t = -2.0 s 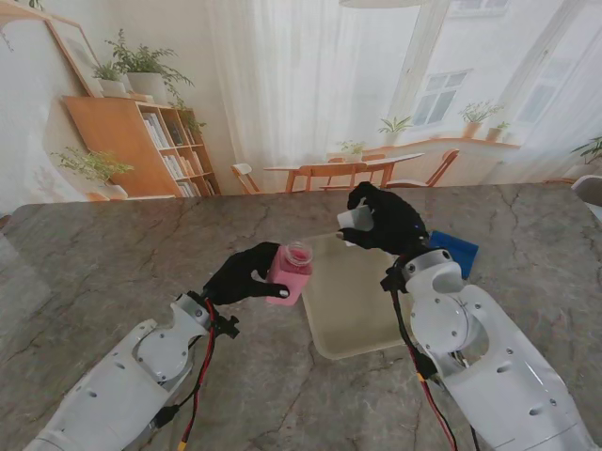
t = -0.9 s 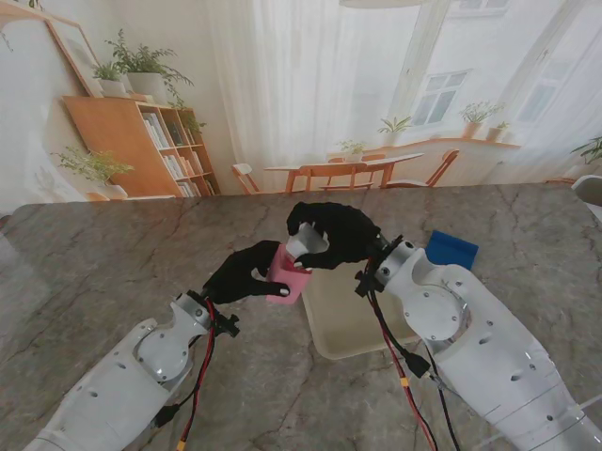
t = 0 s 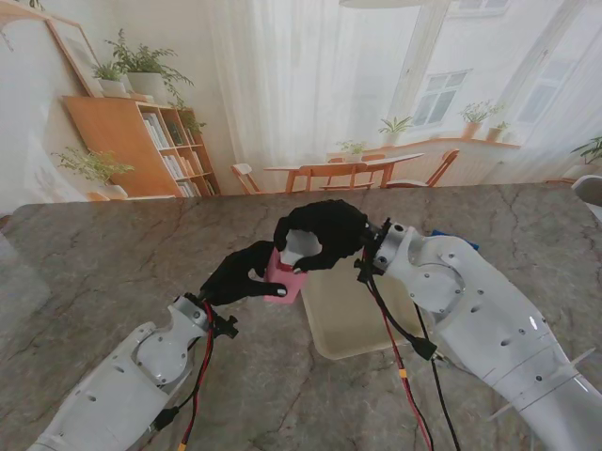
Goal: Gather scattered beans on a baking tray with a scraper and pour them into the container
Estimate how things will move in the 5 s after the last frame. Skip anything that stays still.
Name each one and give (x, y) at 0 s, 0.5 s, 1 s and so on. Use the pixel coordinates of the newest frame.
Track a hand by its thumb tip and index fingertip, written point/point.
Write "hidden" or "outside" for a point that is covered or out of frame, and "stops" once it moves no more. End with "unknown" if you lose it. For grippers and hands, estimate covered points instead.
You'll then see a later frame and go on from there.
pink square bottle: (286, 273) (285, 273) (282, 272) (279, 271) (279, 268) (278, 265) (280, 265) (281, 265) (280, 263) stops
white square cap: (300, 247) (299, 248) (296, 250) (295, 249) (293, 244) (291, 240) stops
left robot hand: (283, 292)/(277, 244) (283, 291)/(275, 244) (280, 291)/(271, 243) (278, 289)/(269, 242) (278, 286)/(268, 239) (277, 282)/(267, 236) (278, 282)/(268, 235) (279, 284)/(269, 235) (278, 283)/(268, 234) stops
right robot hand: (294, 270)/(279, 247) (294, 270)/(277, 250) (292, 271)/(272, 252) (287, 267)/(269, 245) (281, 261)/(266, 230) (276, 254)/(263, 223) (273, 250)/(258, 225) (274, 254)/(255, 242) (272, 258)/(253, 248) (271, 257)/(251, 228) (280, 246)/(262, 201)

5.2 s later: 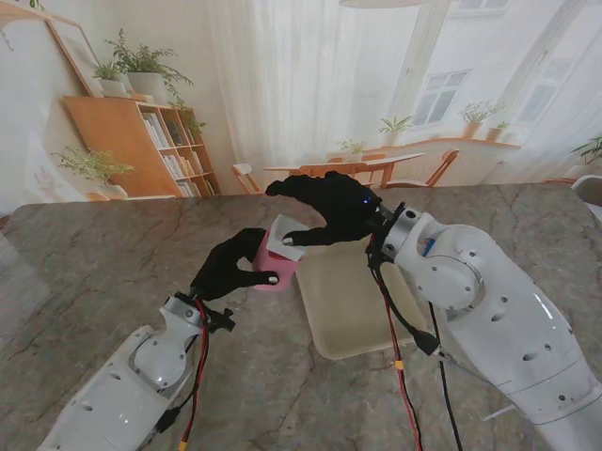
pink square bottle: (277, 259) (277, 260) (278, 261) (278, 262) (277, 262) (276, 262) (271, 259) (273, 258) (283, 264) stops
right robot hand: (285, 241)/(268, 192) (307, 253)/(272, 206) (310, 258)/(269, 219) (298, 261)/(267, 227) (289, 262)/(273, 226) (279, 258)/(280, 222) (278, 256)/(280, 217) (289, 250)/(285, 205) (314, 247)/(293, 196) (316, 254)/(277, 217) (304, 260)/(269, 231)

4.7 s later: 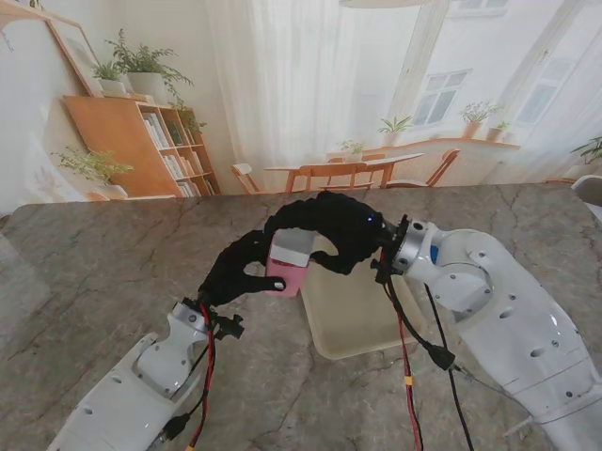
right robot hand: (309, 256)/(266, 234) (299, 263)/(270, 229) (290, 265)/(273, 226) (288, 259)/(272, 221) (310, 253)/(270, 207) (311, 250)/(259, 224) (303, 256)/(257, 236) (292, 265)/(263, 233) (287, 260)/(267, 220) (283, 247)/(271, 200) (285, 258)/(268, 214)

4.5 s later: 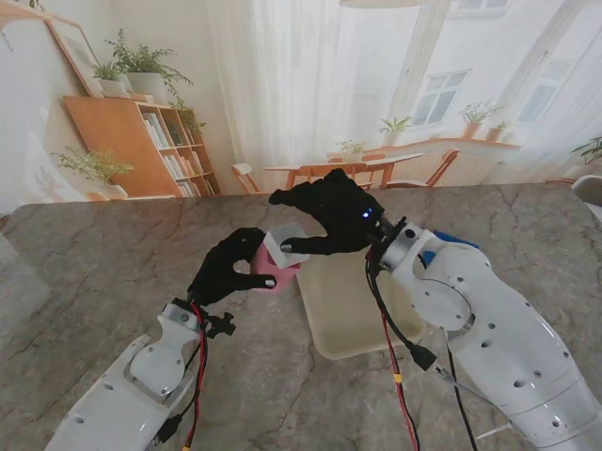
right robot hand: (283, 247)/(271, 200) (285, 258)/(268, 214) (286, 268)/(264, 228) (277, 265)/(268, 231) (273, 252)/(264, 210) (296, 261)/(266, 200) (314, 263)/(261, 216) (302, 266)/(260, 238) (291, 267)/(265, 230) (282, 265)/(265, 226) (278, 263)/(260, 219)

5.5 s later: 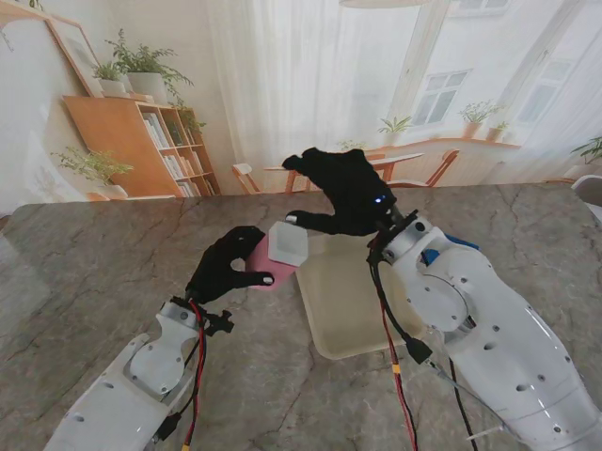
pink square bottle: (273, 259) (267, 258) (265, 263) (264, 268) (259, 274) (254, 280) (247, 285) stops
white square cap: (288, 243) (279, 238) (277, 242) (274, 246) (266, 251) (257, 258) (245, 264) stops
left robot hand: (271, 279)/(263, 233) (266, 273)/(256, 232) (265, 276)/(254, 238) (264, 279)/(252, 244) (260, 285)/(247, 250) (255, 293)/(241, 256) (249, 299)/(234, 262) (245, 304)/(229, 264) (226, 307)/(208, 262) (219, 292)/(204, 252) (214, 273)/(203, 240)
right robot hand: (288, 218)/(285, 164) (343, 202)/(353, 164) (371, 227)/(381, 200) (399, 253)/(410, 235) (401, 256)/(412, 240) (399, 256)/(409, 241) (397, 256)/(407, 241) (397, 256)/(406, 242) (397, 257)/(405, 243) (401, 258)/(410, 243) (407, 258)/(415, 242)

